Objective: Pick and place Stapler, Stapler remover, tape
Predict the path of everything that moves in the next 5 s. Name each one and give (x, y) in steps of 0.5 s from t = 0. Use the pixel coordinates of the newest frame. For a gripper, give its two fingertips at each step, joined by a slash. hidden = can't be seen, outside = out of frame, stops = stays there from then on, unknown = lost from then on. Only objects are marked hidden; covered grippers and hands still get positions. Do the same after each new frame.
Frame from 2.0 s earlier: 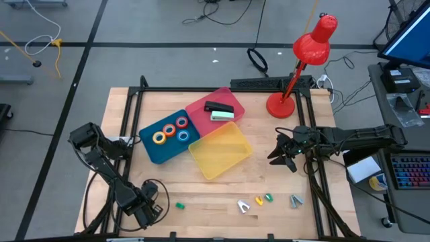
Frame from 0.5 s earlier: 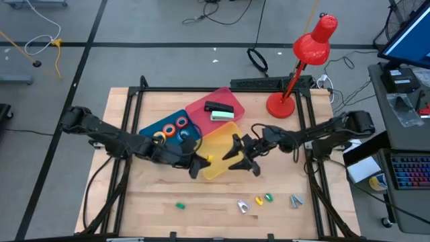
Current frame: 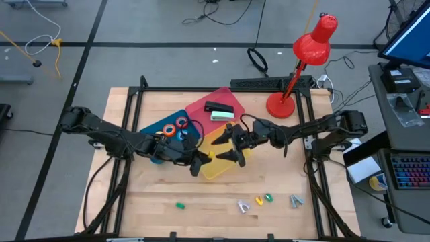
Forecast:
yellow staple remover: (210, 155) (211, 153) (212, 149) (212, 149) (212, 148) (212, 146) (212, 138) (206, 115) (207, 111) hidden hidden
robot's left gripper: (211, 157)/(212, 159) (212, 155)/(213, 157) (213, 152)/(214, 154) (213, 152)/(213, 153) (213, 151)/(214, 153) (213, 150)/(214, 153) (203, 161)/(207, 169) (184, 155)/(192, 161) (172, 134)/(180, 141) (164, 129)/(172, 136) (163, 126)/(172, 133)
robot's right gripper: (215, 156)/(212, 144) (214, 151)/(211, 140) (210, 151)/(208, 141) (210, 150)/(209, 144) (210, 149)/(209, 146) (210, 148)/(209, 146) (209, 141)/(209, 139) (204, 115)/(205, 113) (200, 114)/(201, 113) (221, 105)/(222, 104) (225, 98)/(227, 97)

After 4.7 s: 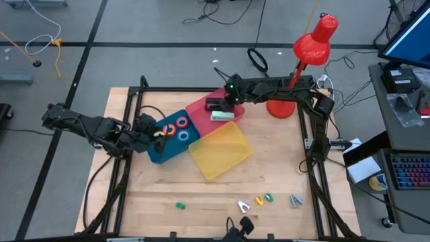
robot's right gripper: (225, 100)/(227, 99) (225, 103)/(226, 101) (227, 106)/(229, 105) (230, 112)/(232, 109) (224, 106)/(228, 101) (220, 99)/(224, 94) (221, 99)/(225, 95) (220, 102)/(223, 97) (219, 107)/(222, 102) (218, 107)/(221, 102) (247, 126)/(249, 119)

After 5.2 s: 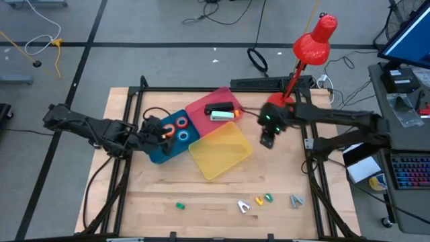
robot's left gripper: (171, 130)/(179, 137) (184, 138)/(191, 144) (186, 147)/(193, 154) (182, 151)/(189, 159) (178, 155)/(184, 165) stops
robot's right gripper: (260, 137)/(263, 132) (266, 159)/(267, 154) (278, 186)/(277, 181) (275, 188)/(276, 184) (268, 182)/(271, 179) (267, 198)/(271, 194) (269, 200)/(274, 196) (269, 200)/(274, 195) (269, 201)/(274, 195) stops

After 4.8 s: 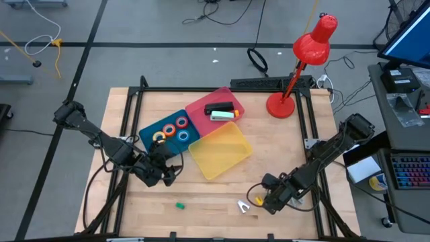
green staple remover: hidden hidden hidden hidden hidden hidden hidden (232, 140) (225, 124) (220, 113) (219, 114)
robot's left gripper: (177, 155)/(183, 166) (177, 155)/(183, 166) (177, 154)/(184, 165) (178, 150)/(185, 161) (178, 149)/(185, 160) (179, 150)/(186, 160) (184, 150)/(191, 159) (190, 140)/(198, 148) (204, 126)/(211, 131) (215, 120)/(220, 124) (217, 116)/(221, 121)
robot's right gripper: (266, 203)/(272, 193) (264, 204)/(270, 195) (267, 202)/(273, 194) (271, 195)/(275, 190) (273, 192)/(274, 190) (267, 189)/(269, 187) (244, 167)/(245, 165) (229, 138)/(229, 137) (223, 121)/(224, 120) (219, 109)/(220, 108) (217, 111)/(217, 111)

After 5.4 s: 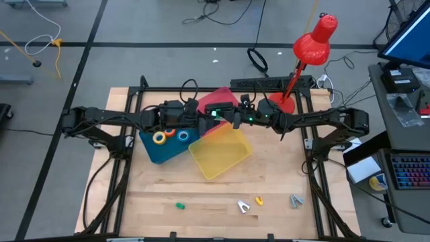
robot's left gripper: (217, 117)/(221, 121) (217, 116)/(221, 120) (219, 117)/(222, 121) (222, 118)/(225, 122) (223, 120)/(224, 122) (223, 121)/(224, 121) (222, 118)/(222, 119) (215, 115)/(216, 116) (201, 111)/(203, 112) (202, 113)/(204, 114) (200, 116)/(202, 117)

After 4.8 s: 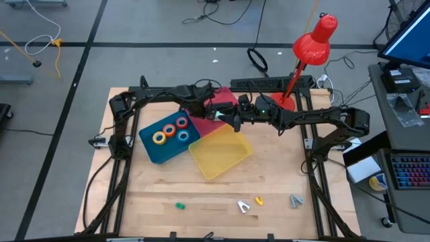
robot's left gripper: (201, 116)/(202, 117) (199, 115)/(204, 117) (198, 105)/(206, 107) (203, 110)/(210, 116) (210, 133)/(217, 140) (197, 136)/(204, 145) (184, 142)/(188, 150) (178, 143)/(181, 151) stops
robot's right gripper: (217, 116)/(219, 112) (217, 116)/(219, 111) (232, 147)/(230, 143) (263, 181)/(265, 176) (267, 191)/(270, 184) (263, 193)/(267, 187) (257, 198)/(263, 193) (257, 200)/(263, 196) (256, 202)/(263, 197) (260, 198)/(266, 195) (262, 196)/(263, 195)

